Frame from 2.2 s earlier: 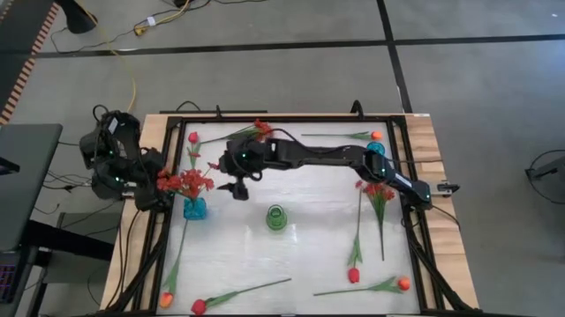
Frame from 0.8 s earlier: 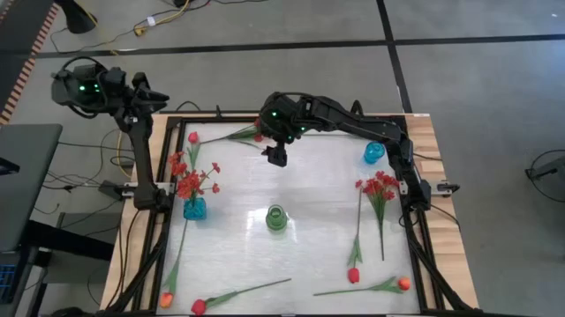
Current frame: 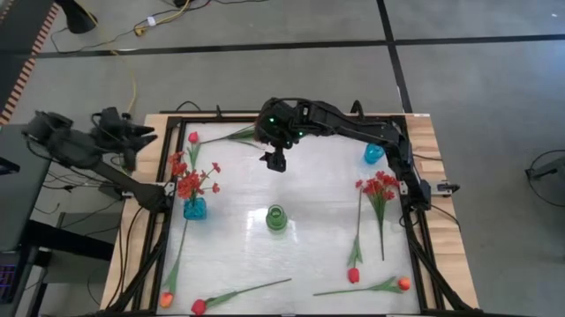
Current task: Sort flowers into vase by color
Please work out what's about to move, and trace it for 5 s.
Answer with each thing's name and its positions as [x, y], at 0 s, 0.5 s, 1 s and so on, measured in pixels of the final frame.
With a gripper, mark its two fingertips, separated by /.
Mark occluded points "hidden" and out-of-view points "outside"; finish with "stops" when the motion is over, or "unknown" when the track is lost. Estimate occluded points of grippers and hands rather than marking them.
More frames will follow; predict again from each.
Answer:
robot's left gripper: [157, 130]/[160, 136] [186, 125]/[190, 132] [200, 97]/[205, 103] [211, 95]/[214, 101] [228, 102]/[230, 107] [230, 118]/[231, 123] [226, 133]/[227, 138] [226, 134]/[226, 139] [224, 134]/[224, 139] [222, 136]/[223, 141] [223, 139]/[223, 139]
robot's right gripper: [262, 159]/[263, 141] [270, 156]/[272, 139] [275, 160]/[277, 143] [289, 158]/[291, 141] [307, 167]/[310, 150] [312, 188]/[314, 171] stops

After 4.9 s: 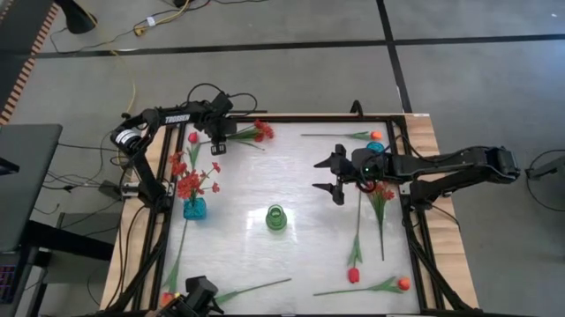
red flower bunch: [247, 135] [232, 114] [217, 93] [216, 133] [219, 208] [201, 248] [193, 244] [184, 240] [179, 235] [190, 228] [202, 230]
robot's left gripper: [223, 139]/[223, 139] [231, 122]/[231, 122] [225, 104]/[225, 104] [217, 158]/[217, 158] [215, 220]/[215, 220] [195, 231]/[195, 231] [191, 221]/[191, 221] [181, 229]/[181, 229] [188, 225]/[188, 225] [196, 215]/[196, 215] [198, 216]/[198, 216]
robot's right gripper: [312, 185]/[314, 167] [312, 185]/[314, 167] [311, 184]/[313, 166] [309, 182]/[311, 164] [305, 183]/[308, 165] [299, 180]/[303, 163] [297, 178]/[301, 161] stops

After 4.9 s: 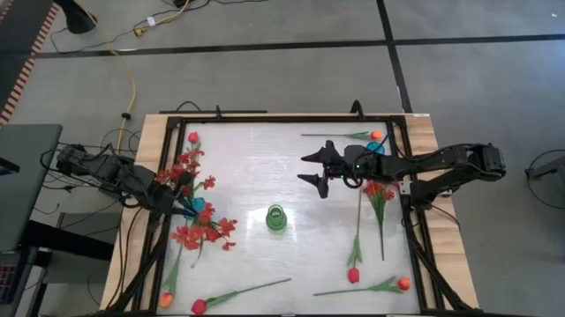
red flower bunch: [201, 232] [206, 223] [211, 214] [214, 209] [215, 206] [216, 203] [217, 203] [218, 208] [219, 213] [214, 210] [210, 202]
robot's left gripper: [198, 216]/[198, 216] [201, 213]/[201, 213] [210, 200]/[210, 200] [213, 198]/[213, 198] [213, 198]/[213, 198] [212, 198]/[212, 198] [212, 200]/[211, 204] [201, 187]/[197, 198] [177, 161]/[175, 174] stops
robot's right gripper: [297, 175]/[300, 159] [287, 195]/[285, 173] [233, 208]/[230, 186] [216, 212]/[213, 189] [214, 211]/[212, 193] [213, 206]/[212, 196] [213, 202]/[213, 201] [213, 205]/[213, 204] [213, 217]/[213, 215] [205, 210]/[205, 209] [204, 203]/[204, 201]

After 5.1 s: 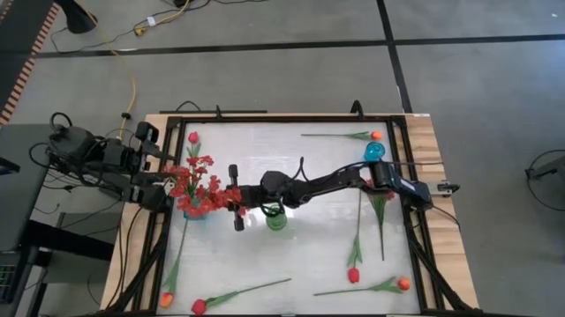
red flower bunch: [209, 201] [208, 195] [204, 191] [200, 186] [196, 182] stops
robot's left gripper: [180, 162]/[178, 175] [181, 163]/[179, 175] [181, 163]/[179, 176] [181, 163]/[179, 176] [181, 163]/[179, 176] [183, 165]/[181, 178] [196, 162]/[196, 174] [200, 164]/[199, 176] [202, 161]/[202, 173] stops
robot's right gripper: [204, 201]/[204, 199] [205, 200]/[204, 197] [202, 200]/[201, 191] [204, 198]/[203, 177] [222, 194]/[219, 173] [242, 174]/[240, 153] [285, 166]/[285, 148] [326, 163]/[334, 148] [357, 198]/[373, 190] [369, 214]/[386, 208] [371, 218]/[387, 214]

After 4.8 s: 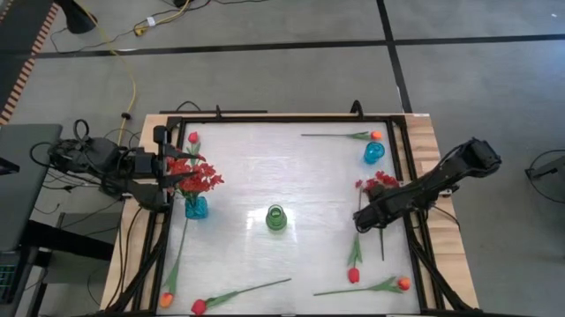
red flower bunch: [378, 203] [372, 201] [367, 199] [362, 178] [337, 152] [269, 168] [247, 198] [221, 199] [203, 198] [198, 195] [196, 192]
robot's left gripper: [202, 159]/[202, 172] [201, 157]/[202, 169] [201, 156]/[201, 169] [201, 156]/[201, 169] [201, 156]/[201, 169] [199, 148]/[201, 161] [180, 116]/[185, 124] [185, 117]/[190, 124] [187, 119]/[191, 126] stops
robot's right gripper: [375, 216]/[392, 211] [371, 216]/[384, 213] [373, 215]/[374, 214] [375, 191]/[377, 191] [342, 155]/[343, 154] [277, 177]/[278, 176] [239, 200]/[239, 198] [209, 205]/[209, 204] [196, 202]/[196, 201] [194, 199]/[194, 198] [194, 200]/[194, 196]

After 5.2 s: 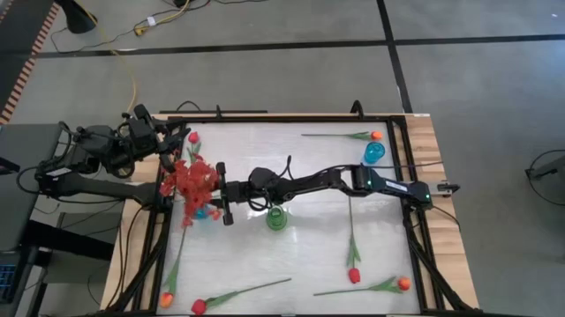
red flower bunch: [197, 189] [209, 185] [199, 182] stops
robot's left gripper: [188, 121]/[192, 129] [188, 121]/[192, 129] [188, 121]/[192, 129] [188, 121]/[192, 129] [188, 122]/[192, 130] [189, 123]/[193, 131] [189, 124]/[193, 132] [191, 128]/[195, 136] [197, 129]/[201, 137] [223, 140]/[224, 149] [225, 199]/[222, 209]
robot's right gripper: [194, 198]/[194, 193] [194, 198]/[193, 187] [189, 196]/[188, 187] [194, 196]/[193, 183] [200, 207]/[197, 187] [211, 211]/[209, 192] [235, 207]/[231, 188] [254, 183]/[253, 163] [289, 179]/[291, 159] [312, 174]/[319, 153] [333, 195]/[341, 176]

